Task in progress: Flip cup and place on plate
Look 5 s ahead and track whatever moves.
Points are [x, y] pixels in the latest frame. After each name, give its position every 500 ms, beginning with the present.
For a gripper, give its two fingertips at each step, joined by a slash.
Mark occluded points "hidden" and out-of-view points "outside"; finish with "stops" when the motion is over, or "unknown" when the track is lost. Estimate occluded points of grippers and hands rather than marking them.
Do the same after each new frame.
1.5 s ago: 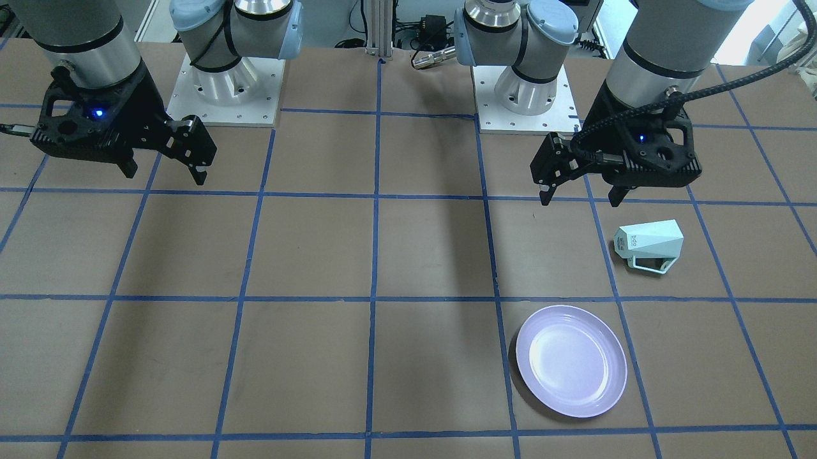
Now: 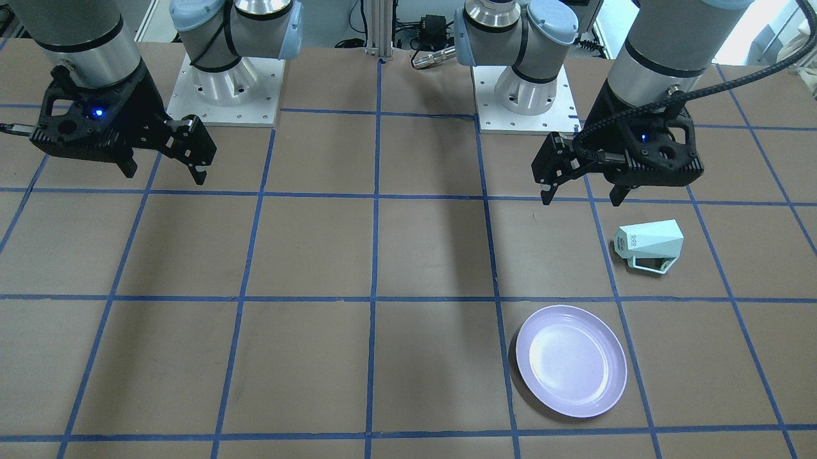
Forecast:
robot's left gripper: [609, 203]/[546, 202] [614, 203]/[551, 201] [646, 207]/[584, 204] [688, 202]/[631, 201] [732, 194]/[682, 191] [759, 199]/[717, 194] [761, 208]/[727, 200] [758, 213]/[731, 205] [736, 222]/[717, 212] [718, 231]/[707, 219] [705, 235]/[700, 221]

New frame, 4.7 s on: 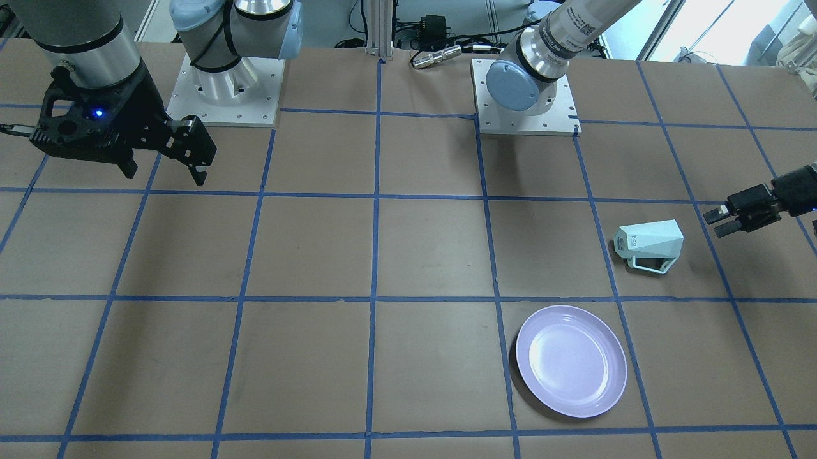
robot's left gripper: [714, 233]/[705, 220] [700, 237]/[698, 221] [687, 239]/[689, 221] [671, 238]/[675, 219] [656, 239]/[662, 220] [650, 239]/[656, 221] [647, 238]/[651, 224] [646, 233]/[646, 230] stops

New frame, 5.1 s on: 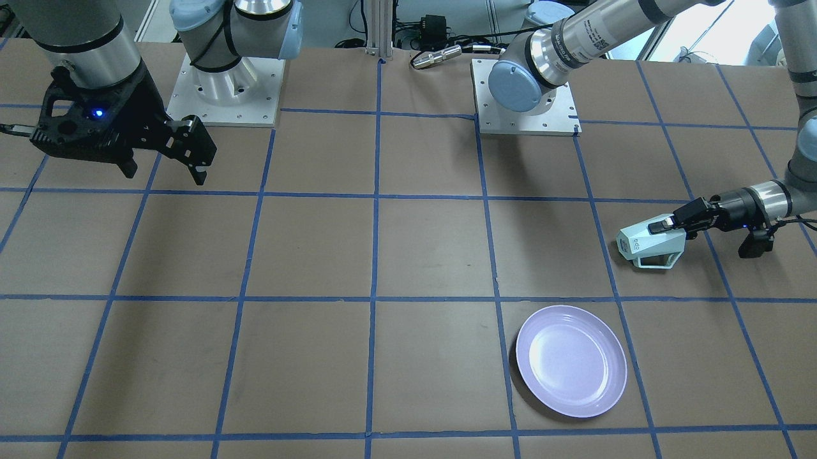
mint green faceted cup: [652, 241] [654, 240] [656, 238] [657, 237] [643, 259] [628, 281] [614, 310] [603, 337] [593, 350] [586, 356] [582, 353]
robot's left gripper: [648, 232]/[648, 230] [649, 232]/[650, 230] [650, 231]/[651, 229] [647, 227]/[646, 225] [635, 229]/[633, 227] [604, 254]/[600, 252] [595, 293]/[591, 292] [587, 322]/[583, 320] [576, 336]/[571, 334] [568, 339]/[564, 337] [559, 336]/[555, 334]

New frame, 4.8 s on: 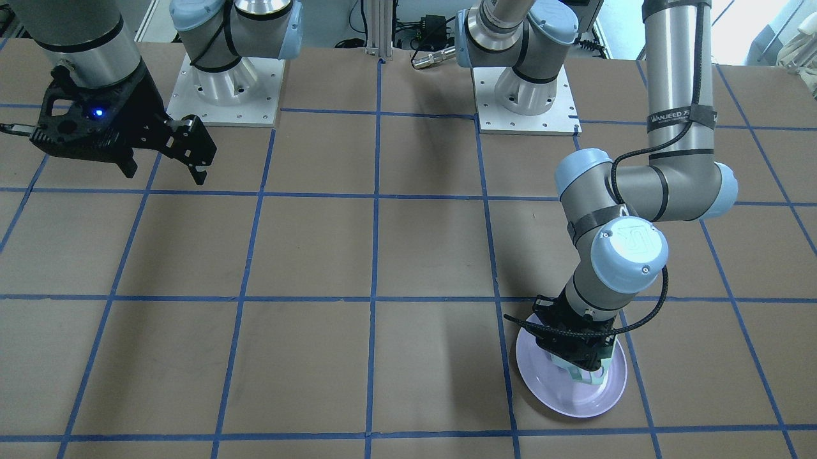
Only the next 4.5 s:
robot's left gripper: [562, 338]/[557, 336] [558, 334]/[553, 332] [558, 334]/[551, 331] [577, 340]/[535, 320] [586, 335]/[536, 312] [599, 315]/[542, 294] [608, 263]/[545, 249] [603, 197]/[538, 191] [604, 178]/[540, 175] [604, 180]/[540, 178]

